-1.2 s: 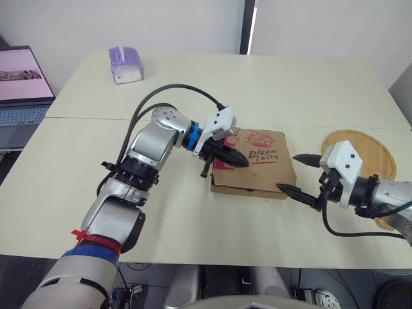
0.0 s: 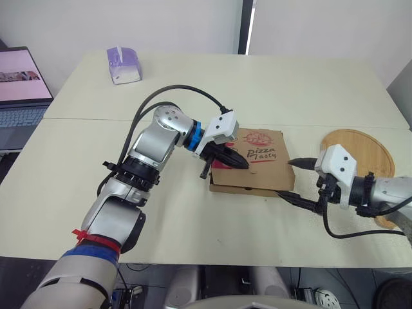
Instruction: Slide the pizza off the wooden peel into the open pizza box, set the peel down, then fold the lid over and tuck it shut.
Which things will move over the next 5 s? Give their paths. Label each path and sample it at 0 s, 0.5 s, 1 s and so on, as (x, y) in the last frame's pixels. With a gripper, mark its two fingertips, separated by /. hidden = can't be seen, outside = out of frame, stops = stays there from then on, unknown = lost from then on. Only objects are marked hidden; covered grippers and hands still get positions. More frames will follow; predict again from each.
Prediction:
left gripper: (248, 165)/(247, 167) (248, 165)/(247, 167) (247, 165)/(246, 167) (247, 165)/(246, 167) (245, 168)/(244, 170) (241, 178)/(239, 180) (240, 178)/(238, 180) (240, 176)/(238, 177) (209, 159)/(208, 161) (207, 166)/(205, 168) (206, 167)/(205, 169)
right gripper: (276, 192)/(287, 162) (276, 190)/(288, 161) (276, 189)/(288, 159) (274, 186)/(287, 155) (272, 182)/(285, 152) (279, 182)/(293, 156) (293, 174)/(307, 158) (295, 163)/(298, 158) (275, 173)/(276, 171) (269, 176)/(270, 174) (272, 173)/(273, 171)

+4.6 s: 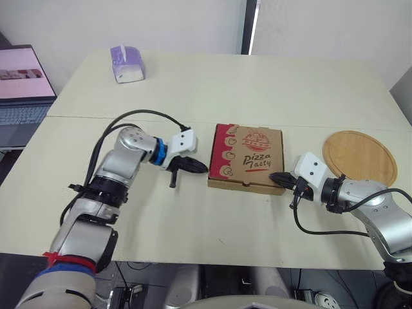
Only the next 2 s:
left gripper: (208, 169)/(207, 171) (206, 167)/(205, 169) (223, 167)/(222, 169) (205, 151)/(205, 153) (207, 163)/(207, 165)
right gripper: (269, 176)/(270, 174) (273, 173)/(274, 170) (271, 175)/(272, 173) (287, 162)/(288, 160) (283, 172)/(284, 170)

